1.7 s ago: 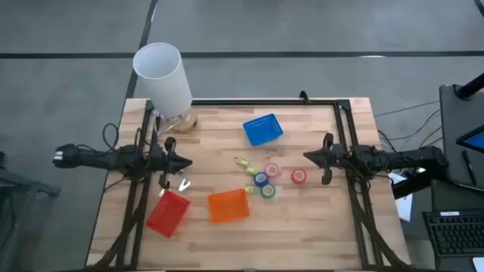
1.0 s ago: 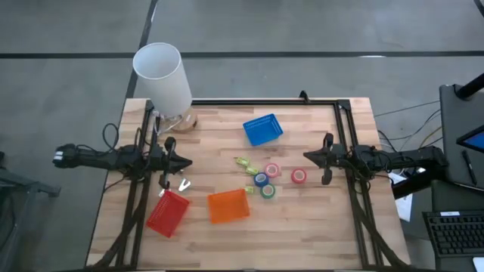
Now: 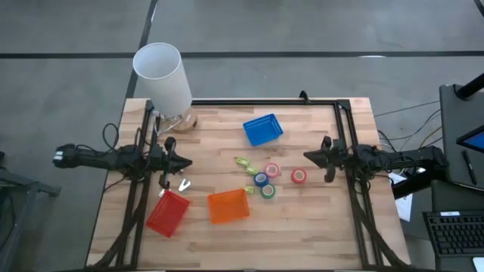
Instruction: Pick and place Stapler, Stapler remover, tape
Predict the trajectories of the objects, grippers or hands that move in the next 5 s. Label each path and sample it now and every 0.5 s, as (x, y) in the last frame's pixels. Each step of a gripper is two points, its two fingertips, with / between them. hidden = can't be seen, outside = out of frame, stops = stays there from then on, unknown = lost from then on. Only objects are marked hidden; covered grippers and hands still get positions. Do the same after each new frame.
red tape roll: (299, 176) (299, 176) (299, 176) (299, 176) (299, 176) hidden hidden hidden hidden (272, 137) hidden
robot's right gripper: (304, 154)/(304, 154) (319, 130)/(319, 130) (324, 120)/(324, 120) (295, 150)/(295, 150) (300, 164)/(300, 163) (297, 168)/(303, 165) (299, 174)/(305, 169) (299, 176)/(303, 172) (288, 162)/(289, 161) (269, 123)/(270, 122) (269, 123)/(270, 122)

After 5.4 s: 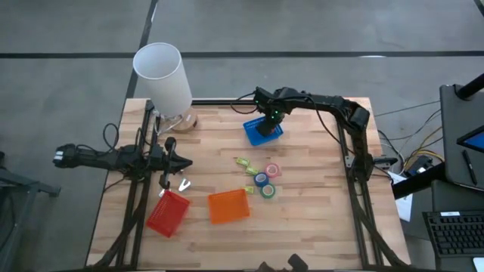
pink tape roll: (272, 170) (272, 170) (272, 170) (272, 170) (272, 170) (272, 170) (272, 170) (272, 169) (271, 167) hidden (268, 124)
robot's right gripper: (269, 126)/(271, 124) (269, 127)/(272, 123) (267, 128)/(271, 123) (265, 157)/(266, 150) (273, 173)/(274, 166) (272, 170)/(273, 164) (271, 167)/(273, 161) (276, 170)/(277, 165) (269, 163)/(269, 162) (265, 130)/(266, 129) (268, 123)/(269, 121)

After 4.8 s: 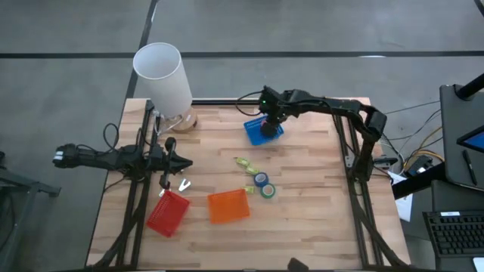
robot's right gripper: (269, 122)/(270, 120) (270, 121)/(271, 120) (269, 123)/(272, 118) (264, 137)/(266, 131) (260, 173)/(259, 167) (261, 186)/(259, 179) (264, 188)/(263, 182) (264, 185)/(264, 184) (262, 165)/(262, 163) (252, 140)/(253, 138) (253, 138)/(254, 137)

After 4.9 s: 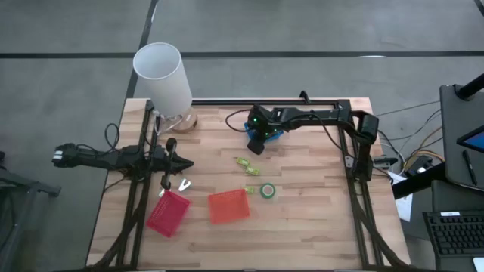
robot's right gripper: (253, 139)/(254, 137) (253, 139)/(255, 135) (253, 137)/(257, 132) (259, 134)/(261, 131) (253, 135)/(254, 134) (261, 159)/(261, 157) (268, 185)/(268, 178) (265, 187)/(265, 180) (268, 189)/(268, 183) (269, 188)/(269, 185) (269, 156)/(270, 154)

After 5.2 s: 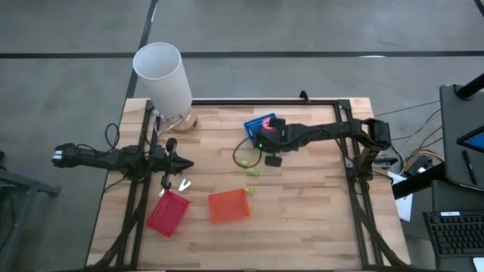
robot's left gripper: (194, 164)/(194, 165) (194, 164)/(194, 165) (194, 164)/(194, 165) (194, 164)/(194, 165) (194, 164)/(194, 165) (194, 164)/(194, 165) (194, 164)/(194, 165) (194, 164)/(194, 165) (182, 132)/(182, 133) (180, 128)/(180, 128) (192, 139)/(192, 139)
robot's right gripper: (268, 142)/(269, 140) (264, 120)/(265, 118) (266, 123)/(267, 121) (264, 125)/(265, 123) (265, 126)/(267, 121) (265, 127)/(269, 119) (260, 124)/(265, 117) (249, 145)/(252, 139) (240, 150)/(244, 145) (240, 152)/(243, 147) (241, 157)/(242, 153)

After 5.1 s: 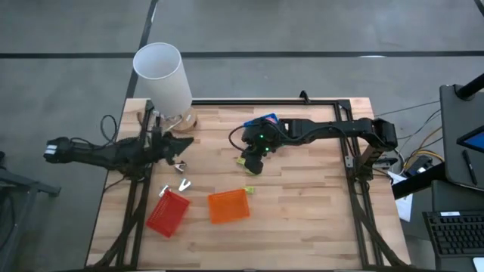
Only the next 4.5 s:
robot's left gripper: (196, 141)/(197, 141) (214, 153)/(214, 153) (232, 154)/(233, 159) (238, 157)/(238, 167) (240, 157)/(240, 167) (241, 156)/(240, 168) (243, 156)/(242, 167) (242, 158)/(242, 167) (240, 161)/(241, 167) (245, 150)/(250, 160)
robot's right gripper: (242, 157)/(242, 156) (253, 159)/(253, 159) (268, 157)/(268, 157) stops

